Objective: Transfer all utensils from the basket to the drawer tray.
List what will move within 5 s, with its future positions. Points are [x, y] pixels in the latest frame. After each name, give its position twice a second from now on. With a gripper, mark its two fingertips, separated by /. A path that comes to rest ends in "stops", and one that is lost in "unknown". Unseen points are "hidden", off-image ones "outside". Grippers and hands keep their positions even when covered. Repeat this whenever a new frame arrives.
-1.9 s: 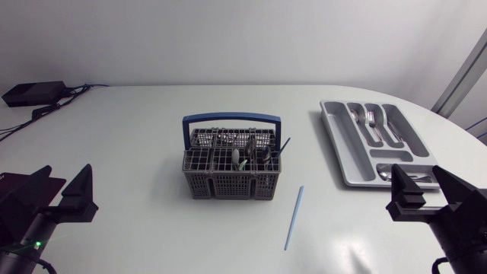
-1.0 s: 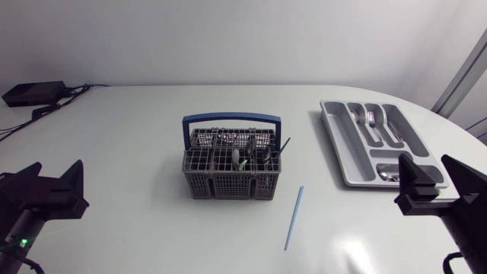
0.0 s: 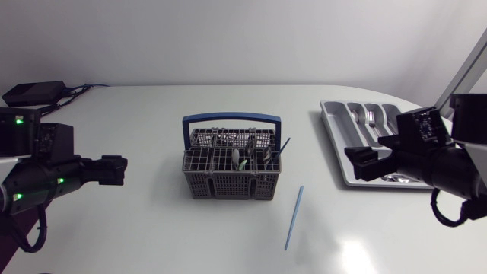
light blue straw: [294, 218] [294, 218] [294, 218] [294, 218] [299, 225] hidden hidden hidden hidden hidden [343, 268]
robot's left gripper: [91, 160]/[129, 161] [102, 162]/[139, 166] [105, 161]/[142, 167] [106, 161]/[142, 170] [104, 164]/[141, 173] [103, 162]/[140, 171] [107, 163]/[144, 174] [110, 164]/[146, 175] stops
robot's right gripper: [342, 152]/[378, 142] [309, 196]/[328, 172] [307, 228]/[300, 193] [308, 224]/[293, 202] [310, 221]/[304, 215] [323, 243]/[322, 242] [339, 258]/[335, 251] outside/[334, 269] outside outside [298, 262]/[298, 262]

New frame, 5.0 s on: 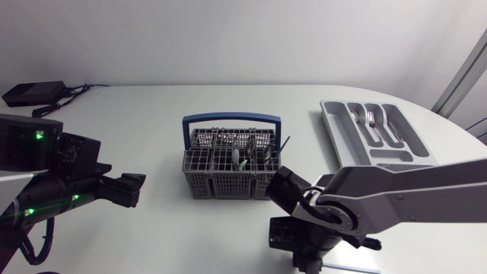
light blue straw: [343, 268] [331, 264] [320, 260] [315, 259] [303, 249] [322, 205] [356, 154] [352, 141] [342, 148] [342, 148] hidden
robot's left gripper: [111, 166]/[147, 178] [111, 166]/[147, 178] [113, 167]/[149, 180] [115, 167]/[151, 179] [115, 167]/[151, 180] [115, 167]/[151, 180] [126, 167]/[161, 181] [135, 162]/[169, 177] [136, 162]/[169, 178] [140, 157]/[174, 173] [159, 154]/[191, 170]
robot's right gripper: [298, 262]/[298, 262] [290, 269]/[292, 234] outside/[345, 249] [343, 272]/[341, 257] [330, 263]/[330, 262] [334, 218]/[334, 218] [367, 164]/[368, 164] [355, 153]/[356, 153] [341, 149]/[353, 151] [325, 123]/[348, 118] [281, 160]/[297, 146]

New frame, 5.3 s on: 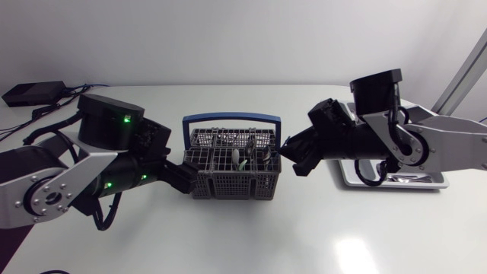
blue straw: [272, 161] [271, 160] [278, 151] [312, 127] [359, 116] [364, 142] [356, 145] [353, 150] stops
robot's left gripper: [171, 150]/[201, 167] [178, 151]/[208, 168] [179, 150]/[209, 168] [180, 152]/[209, 169] [180, 149]/[210, 167] [185, 143]/[215, 161] [190, 140]/[220, 159] [201, 143]/[231, 165] [220, 135]/[251, 160] [228, 152]/[254, 176] [238, 158]/[252, 170]
robot's right gripper: [277, 152]/[286, 144] [276, 153]/[278, 151] [279, 146]/[279, 146] [317, 109]/[318, 109] [368, 115]/[368, 115] [370, 127]/[370, 127] [354, 129]/[354, 129] [339, 130]/[355, 129] [328, 141]/[350, 135] [318, 163]/[340, 155] [315, 168]/[337, 158]

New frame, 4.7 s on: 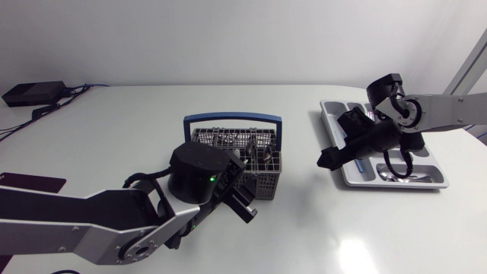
green plastic spoon: [241, 174] hidden hidden [243, 153] [231, 149] [239, 146] [242, 145] [260, 149] [282, 153] [320, 156] [386, 165]
robot's left gripper: [232, 157]/[253, 177] [242, 160]/[250, 168] [246, 160]/[247, 161] [243, 134]/[243, 134] [226, 122]/[226, 122] [232, 121]/[232, 121] [238, 124]/[238, 124] [238, 121]/[238, 121] [225, 122]/[247, 128] [200, 82]/[235, 86] [211, 103]/[245, 115]
robot's right gripper: [317, 167]/[338, 158] [313, 170]/[334, 160] [311, 174]/[333, 162] [312, 170]/[334, 158] [301, 152]/[326, 132] [255, 161]/[281, 135] [231, 154]/[251, 134] [240, 142]/[242, 141] [243, 145]/[244, 145] [310, 152]/[310, 152] [380, 163]/[380, 163]

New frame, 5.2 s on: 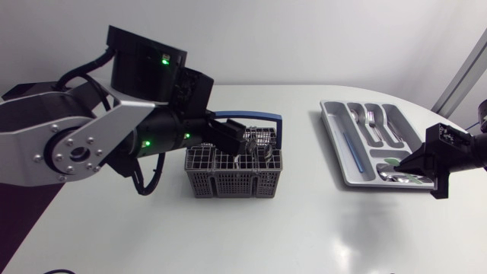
white plastic spoon: [237, 167] hidden hidden hidden hidden hidden hidden hidden hidden [254, 155] [258, 157]
robot's left gripper: [216, 113]/[248, 128] [220, 135]/[249, 153] [223, 133]/[251, 152] [220, 139]/[245, 157] [227, 145]/[237, 152] [234, 143]/[236, 145] [235, 132]/[236, 133] [225, 112]/[227, 114] [235, 125]/[236, 125] [246, 133]/[246, 133] [249, 136]/[249, 136]
robot's right gripper: [393, 171]/[393, 171] [403, 174]/[403, 174] [403, 184]/[401, 168] [398, 178]/[400, 149] [392, 181]/[395, 149] [390, 183]/[393, 150] [386, 188]/[389, 154] [376, 182]/[381, 145] [327, 170]/[341, 132] [258, 181]/[276, 146] [248, 170]/[258, 151]

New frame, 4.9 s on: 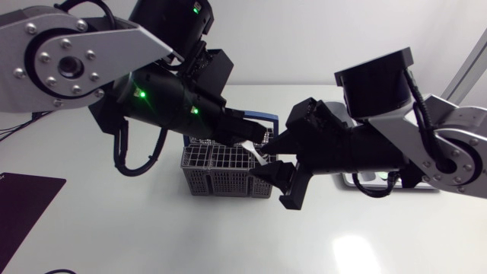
white plastic spoon: [257, 156] [260, 161] [260, 167] [306, 176] [377, 176] [410, 170] [403, 174] stops
robot's left gripper: [248, 136]/[249, 136] [249, 137]/[250, 137] [245, 121]/[261, 125] [229, 82]/[257, 83] [235, 114]/[260, 121] [242, 127]/[267, 137] [248, 130]/[272, 140] [254, 138]/[277, 148] [261, 148]/[276, 156] [266, 152]/[270, 154] [269, 155]/[270, 156]
robot's right gripper: [248, 175]/[261, 152] [250, 163]/[252, 159] [248, 168]/[249, 166] [288, 180]/[289, 178] [370, 183]/[370, 181] [403, 172]/[403, 171] [396, 184]/[394, 177] [396, 182]/[394, 162] [379, 190]/[378, 164] [371, 195]/[370, 167] [370, 197]/[369, 169]

